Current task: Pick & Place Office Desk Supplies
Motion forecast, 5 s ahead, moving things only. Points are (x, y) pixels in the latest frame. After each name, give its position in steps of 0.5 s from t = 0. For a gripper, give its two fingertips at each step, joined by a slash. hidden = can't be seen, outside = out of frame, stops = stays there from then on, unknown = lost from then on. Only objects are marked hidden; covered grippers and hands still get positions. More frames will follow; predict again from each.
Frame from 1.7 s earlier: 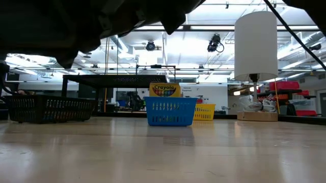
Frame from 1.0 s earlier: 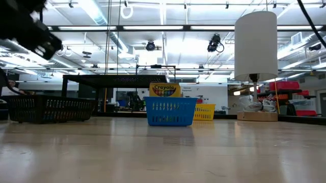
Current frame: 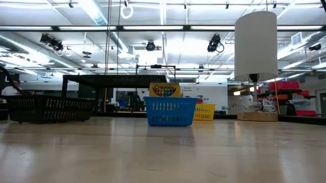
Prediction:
yellow and green Crayola crayon box: hidden (8, 140) (11, 142) (13, 143) (13, 143) (14, 143) (16, 142) (36, 142) (36, 142) (36, 143) (34, 143)
robot's left gripper: outside outside (47, 134)/(47, 134) (15, 137)/(15, 137) outside outside outside outside outside outside (8, 86)/(7, 86)
robot's right gripper: outside (142, 14)/(142, 14) (131, 40)/(131, 40) (92, 70)/(103, 85) (54, 77)/(77, 106) (49, 116)/(73, 134) (59, 124)/(60, 124) (94, 101)/(94, 101) (91, 65)/(95, 76) (71, 103)/(86, 119) (56, 122)/(70, 131)

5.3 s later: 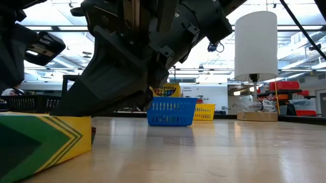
yellow and green Crayola crayon box: (32, 144) (89, 127) (126, 112) (144, 89) (159, 71) (167, 64) (168, 70) (166, 87) (162, 102) stops
blue plastic basket: (171, 111) (171, 111) (171, 111) (171, 111) (171, 111) (171, 111) (171, 111) (171, 111) (167, 111) (162, 111) (162, 111)
robot's left gripper: (20, 84)/(19, 84) (52, 77)/(51, 76) (86, 54)/(86, 53) (105, 42)/(105, 42) outside outside outside (115, 11)/(114, 11) (111, 12)/(111, 12) (110, 31)/(110, 30) (100, 39)/(100, 39)
robot's right gripper: (63, 127)/(63, 128) (126, 98)/(126, 98) (149, 83)/(149, 83) (159, 66)/(159, 66) (166, 43)/(166, 43) (172, 37)/(172, 37) (174, 53)/(174, 53) (167, 64)/(167, 64) (165, 82)/(165, 82) (165, 83)/(165, 83) (160, 82)/(160, 78)

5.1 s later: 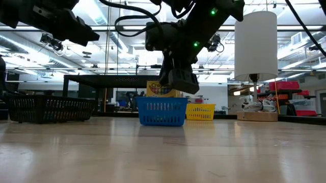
robot's left gripper: (99, 38)/(99, 38) (90, 47)/(90, 47) (84, 61)/(83, 61) (78, 49)/(77, 49) (86, 36)/(86, 36) (93, 9)/(93, 8) (93, 5)/(93, 5) (80, 20)/(80, 19) (44, 64)/(43, 64) outside outside
robot's right gripper: (160, 83)/(160, 77) (153, 58)/(155, 50) (126, 40)/(126, 39) (103, 28)/(103, 32) (23, 70)/(28, 70) outside outside outside (33, 8)/(38, 3) (140, 36)/(133, 28) (191, 42)/(180, 34)

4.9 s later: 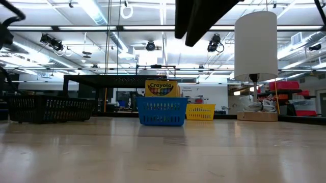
yellow and white plastic packet: hidden hidden hidden (20, 29) (73, 11) (156, 32) (174, 46) (174, 48) (174, 46) (171, 52) (171, 46)
robot's left gripper: outside outside outside (24, 62)/(11, 58) (84, 7)/outside (174, 37)/(173, 34) (180, 49)/(180, 47) (180, 51)/(179, 48) (180, 48)/(180, 45) (179, 53)/(178, 50) (179, 52)/(178, 50)
robot's right gripper: (189, 45)/(179, 37) (189, 42)/(179, 34) (179, 42)/(173, 34) outside outside (201, 14)/(197, 20) (184, 35)/(183, 42) (182, 34)/(180, 40) (181, 30)/(179, 36) (162, 44)/(161, 47) (163, 38)/(162, 40)

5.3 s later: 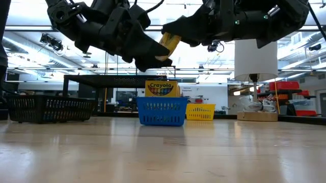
yellow and green Crayola crayon box: (161, 102) (161, 102) (161, 102) (163, 102) (164, 102) (164, 102) (164, 102) (164, 102) (164, 102) (164, 92) (161, 54)
yellow and green Crayola crayon box: (165, 103) (165, 103) (165, 103) hidden hidden hidden hidden hidden hidden (157, 92) (156, 56)
blue plastic basket: (162, 111) (162, 111) (162, 111) (164, 111) (165, 111) (165, 111) (165, 111) (165, 111) (165, 111) (166, 102) (163, 64)
yellow and white plastic packet: (171, 41) (172, 47) (175, 65) (178, 98) (179, 101) (180, 101) hidden hidden hidden hidden (185, 56)
robot's left gripper: (172, 63)/(169, 54) (159, 62)/(149, 48) (155, 42)/(150, 32) (152, 39)/(148, 29) (151, 36)/(147, 26) (126, 34)/(123, 27) (96, 36)/(91, 27) (85, 40)/(81, 31) stops
robot's right gripper: (163, 28)/(162, 31) (163, 29)/(162, 32) (165, 57)/(164, 58) (168, 90)/(168, 89) (164, 85)/(165, 83) (157, 74)/(156, 73) (168, 83)/(163, 79) (165, 105)/(158, 101) (166, 122)/(162, 118) (165, 112)/(165, 112) (162, 69)/(162, 69)

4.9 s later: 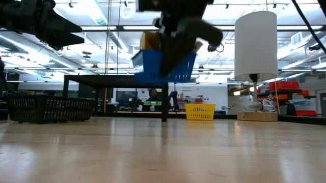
yellow and green Crayola crayon box: (162, 57) (159, 43) (159, 53) (155, 58) (152, 62) stops
yellow and green Crayola crayon box: (156, 59) (155, 45) hidden hidden hidden hidden hidden hidden hidden hidden hidden
blue plastic basket: (164, 67) (160, 51) (159, 59) (155, 64) (152, 67) stops
yellow and white plastic packet: (186, 58) (178, 45) (172, 54) (166, 60) (163, 64) stops
robot's right gripper: (161, 76)/(161, 76) (160, 57)/(160, 57) (154, 63)/(154, 63) (149, 65)/(149, 65) (148, 72)/(148, 72) (144, 71)/(144, 70) (142, 65)/(141, 62) (146, 23)/(146, 21) (180, 42)/(179, 43) (199, 91)/(198, 90) (205, 108)/(204, 106)

